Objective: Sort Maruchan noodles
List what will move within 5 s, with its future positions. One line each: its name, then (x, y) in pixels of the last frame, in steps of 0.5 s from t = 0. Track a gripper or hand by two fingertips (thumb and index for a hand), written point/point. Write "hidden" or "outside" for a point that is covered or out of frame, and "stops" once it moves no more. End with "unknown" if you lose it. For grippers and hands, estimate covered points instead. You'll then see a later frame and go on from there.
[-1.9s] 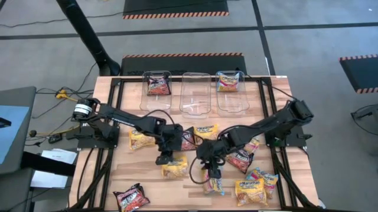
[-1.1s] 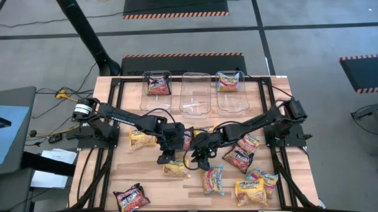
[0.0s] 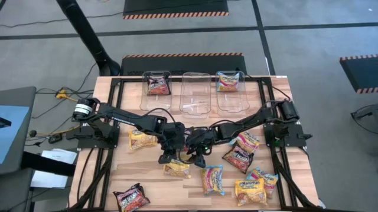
yellow noodle packet: (177, 167) (178, 167) (178, 167) (182, 159) (186, 149) (191, 125) (199, 95) (202, 81) (199, 80) (196, 82) (196, 82)
human hand: outside outside outside outside outside outside outside outside outside (241, 210)/(237, 201) (238, 208)/(230, 196)
robot's left gripper: (176, 159)/(176, 159) (178, 159)/(178, 159) (179, 156)/(179, 156) (180, 151)/(180, 151) (178, 138)/(178, 138) (174, 123)/(174, 123) (173, 115)/(173, 115) (173, 108)/(173, 108) stops
robot's right gripper: (187, 162)/(187, 155) (187, 162)/(187, 156) (188, 161)/(188, 161) (191, 161)/(191, 160) (195, 146)/(195, 146) (198, 121)/(198, 121) (208, 91)/(208, 91) (211, 76)/(211, 76) (207, 77)/(207, 77) (204, 81)/(204, 80) (202, 81)/(202, 81)

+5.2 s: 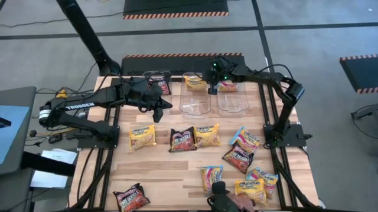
robot's left gripper: (172, 106)/(172, 106) (172, 106)/(172, 106) (172, 106)/(172, 106) (172, 106)/(172, 106) (169, 109)/(169, 109) (169, 112)/(169, 112) stops
robot's right gripper: (202, 80)/(202, 80) (203, 79)/(203, 76) (205, 77)/(206, 73) (208, 83)/(209, 79) (212, 109)/(215, 105) (218, 143)/(222, 139) (220, 167)/(224, 163) (220, 177)/(225, 173) (223, 163)/(228, 158) (234, 156)/(238, 152) (227, 163)/(231, 159)

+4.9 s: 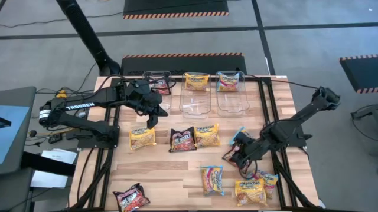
blue and pink noodle packet: (213, 180) (213, 180) (213, 180) (211, 180) (209, 180) (206, 180) (205, 178) (213, 155) (220, 132) (228, 109) (233, 96)
robot's right gripper: (229, 161)/(232, 157) (221, 168)/(226, 164) (218, 176)/(223, 172) (212, 181)/(217, 178) (210, 180)/(214, 179) (209, 179)/(209, 179) (205, 176)/(206, 176) (207, 164)/(207, 163) (216, 134)/(216, 134) (229, 107)/(229, 107) (235, 93)/(235, 93)

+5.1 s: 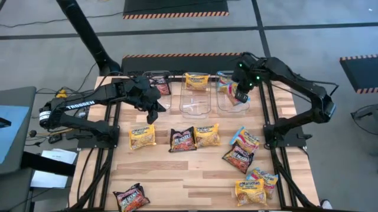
blue and pink noodle packet: (234, 93) (233, 83) (232, 82) (230, 84) (230, 84) (230, 85) (230, 87) stops
human hand: outside outside (267, 210)/(262, 200) (260, 208)/(255, 198) (260, 207)/(254, 195) (259, 205)/(253, 193) (257, 205)/(251, 194) (255, 204)/(250, 191) (258, 206)/(253, 194) (260, 208)/(255, 196) outside
robot's right gripper: (236, 91)/(236, 91) (237, 84)/(237, 84) (234, 81)/(234, 81) (232, 83)/(232, 83) (232, 83)/(232, 83) (231, 83)/(231, 83) (230, 84)/(230, 84) (230, 85)/(229, 82) (231, 86)/(230, 83) (231, 85)/(231, 82) (233, 83)/(233, 80)

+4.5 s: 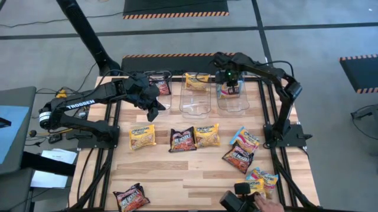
robot's left gripper: (165, 108)/(165, 108) (165, 108)/(165, 108) (165, 109)/(165, 110) (165, 108)/(167, 112) (166, 120)/(166, 124) (167, 130)/(166, 135) (175, 135)/(174, 140) (181, 138)/(181, 143) (182, 135)/(183, 140) (182, 134)/(183, 139) (182, 137)/(183, 142)
robot's right gripper: (231, 85)/(231, 82) (233, 83)/(233, 80) (232, 91)/(233, 88) (231, 100)/(233, 97) (232, 123)/(234, 119) (235, 144)/(238, 137) (235, 153)/(239, 145) stops

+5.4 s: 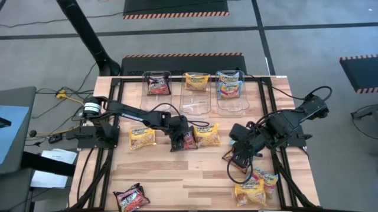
black and red noodle packet: (184, 139) (184, 140) (180, 140) (176, 124) (167, 100) (159, 86) (158, 84) (159, 88) stops
robot's left gripper: (181, 138)/(181, 141) (180, 143)/(180, 143) (180, 140)/(180, 140) (175, 126)/(175, 126) (164, 100)/(164, 100) (155, 83)/(155, 83) (155, 80)/(155, 80) (159, 86)/(159, 86) (161, 87)/(161, 87) (160, 88)/(160, 88) (159, 88)/(160, 93)
robot's right gripper: (232, 153)/(236, 145) (232, 151)/(236, 143) (231, 151)/(235, 143) (229, 148)/(234, 139) (225, 138)/(230, 130) (223, 125)/(227, 117) (223, 111)/(227, 103) (224, 105)/(228, 97) stops

